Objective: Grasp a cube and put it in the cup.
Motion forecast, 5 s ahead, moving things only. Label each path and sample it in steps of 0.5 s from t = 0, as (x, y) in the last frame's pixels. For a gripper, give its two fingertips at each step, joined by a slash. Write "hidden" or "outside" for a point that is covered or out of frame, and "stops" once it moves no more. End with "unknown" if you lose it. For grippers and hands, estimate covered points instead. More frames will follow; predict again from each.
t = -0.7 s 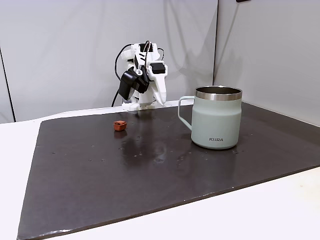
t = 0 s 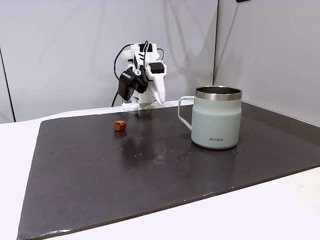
white robot gripper: (163, 104)/(162, 105) (157, 84)/(156, 86) (151, 65)/(151, 67) (141, 61)/(141, 63) (127, 67)/(128, 68) (118, 75)/(121, 75) (109, 82)/(119, 81) (106, 93)/(120, 90) (109, 109)/(122, 103) (113, 122)/(124, 115) (115, 128)/(125, 121)

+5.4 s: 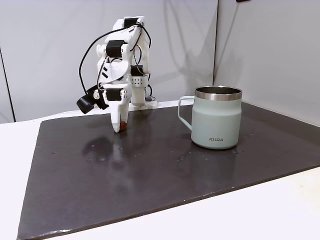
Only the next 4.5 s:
small red cube: (120, 125) (121, 124) (126, 100) (134, 71) (145, 59) (165, 56) (188, 62) (212, 68) (221, 80) (221, 92)
white robot gripper: (117, 132)/(125, 124) (119, 130)/(124, 123) (124, 104)/(129, 100) (132, 74)/(135, 73) (144, 60)/(145, 61) (166, 57)/(163, 58) (191, 63)/(186, 65) (217, 69)/(209, 72) (227, 71)/(218, 76) (227, 71)/(218, 79)

